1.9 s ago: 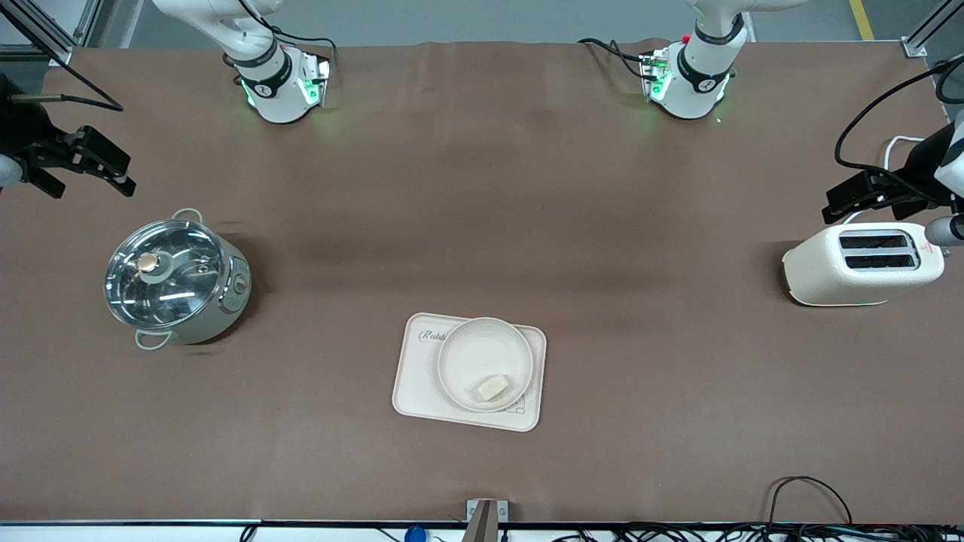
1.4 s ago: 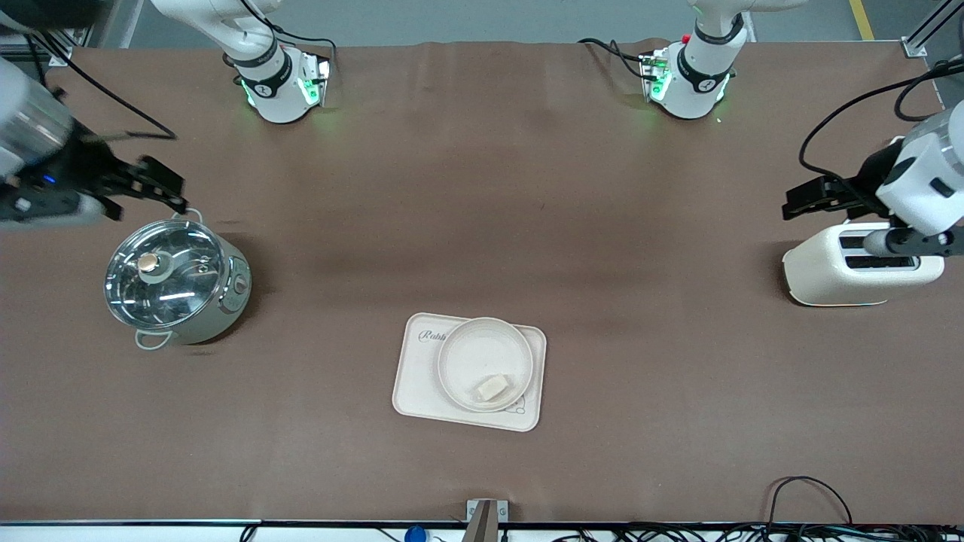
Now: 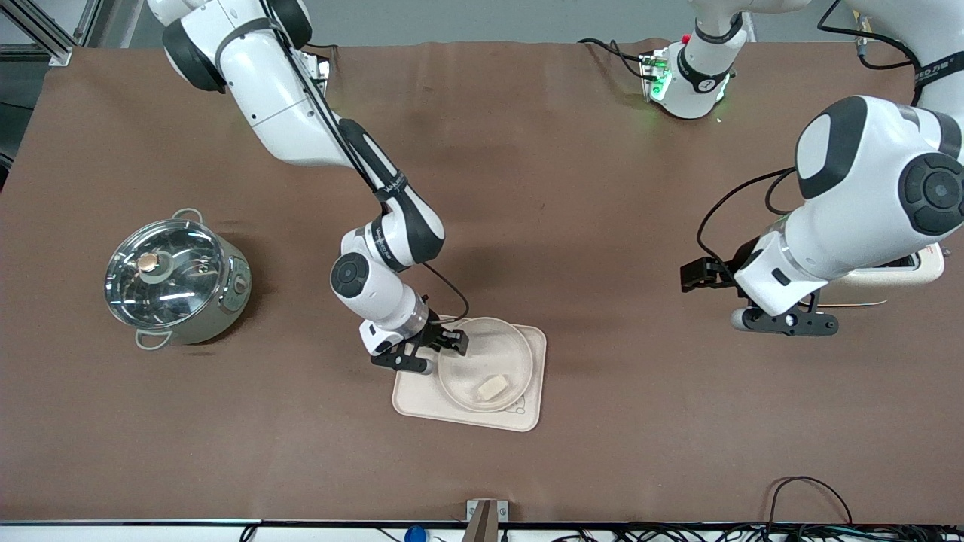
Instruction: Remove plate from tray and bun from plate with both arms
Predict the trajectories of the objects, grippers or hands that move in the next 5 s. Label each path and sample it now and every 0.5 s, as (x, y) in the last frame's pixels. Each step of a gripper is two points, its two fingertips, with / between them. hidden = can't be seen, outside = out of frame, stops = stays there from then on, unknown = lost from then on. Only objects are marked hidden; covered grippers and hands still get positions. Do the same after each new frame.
round cream plate: (485, 363) (498, 345) (511, 327) (520, 262) (523, 237) stops
small pale bun: (491, 388) (507, 369) (522, 349) (532, 286) (535, 255) (536, 247) (536, 247) (536, 247) (536, 247) (536, 247) hidden
robot's left gripper: (683, 288)/(735, 292) (653, 297)/(702, 297) (625, 291)/(674, 286) (606, 279)/(654, 269) (589, 263)/(637, 253) (562, 272)/(608, 264) (536, 258)/(577, 250) (524, 254)/(562, 248) (526, 252)/(562, 246) (532, 252)/(558, 247) (547, 252)/(551, 251)
robot's right gripper: (440, 350)/(464, 353) (455, 359)/(458, 359) (468, 331)/(470, 332) (480, 257)/(482, 257) (485, 224)/(489, 224) (454, 248)/(482, 248) (328, 306)/(370, 308) (175, 277)/(223, 280) (57, 211)/(115, 214) (12, 187)/(81, 193) (13, 202)/(84, 207)

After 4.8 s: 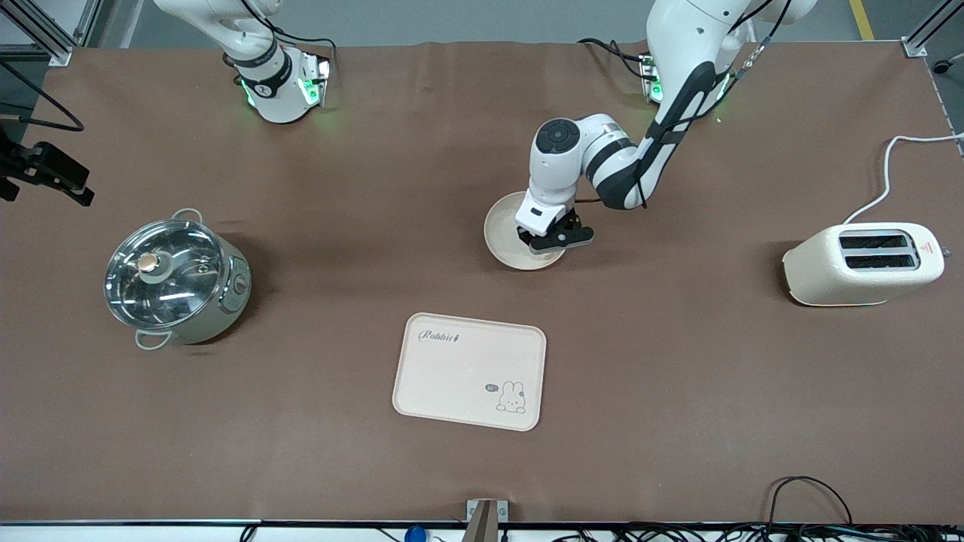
robot's left gripper: (538, 250)/(552, 247) (555, 253)/(559, 252) (613, 255)/(618, 254) (719, 276)/(724, 276) (720, 301)/(724, 302) (723, 305)/(740, 308) (702, 302)/(743, 310) (726, 290)/(775, 293) (762, 256)/(820, 254) (779, 227)/(839, 224) (813, 203)/(879, 200)
robot's right gripper: (18, 194)/(87, 199) (14, 203)/(84, 207) (19, 203)/(89, 207) (27, 204)/(95, 207) (41, 208)/(106, 210) stops

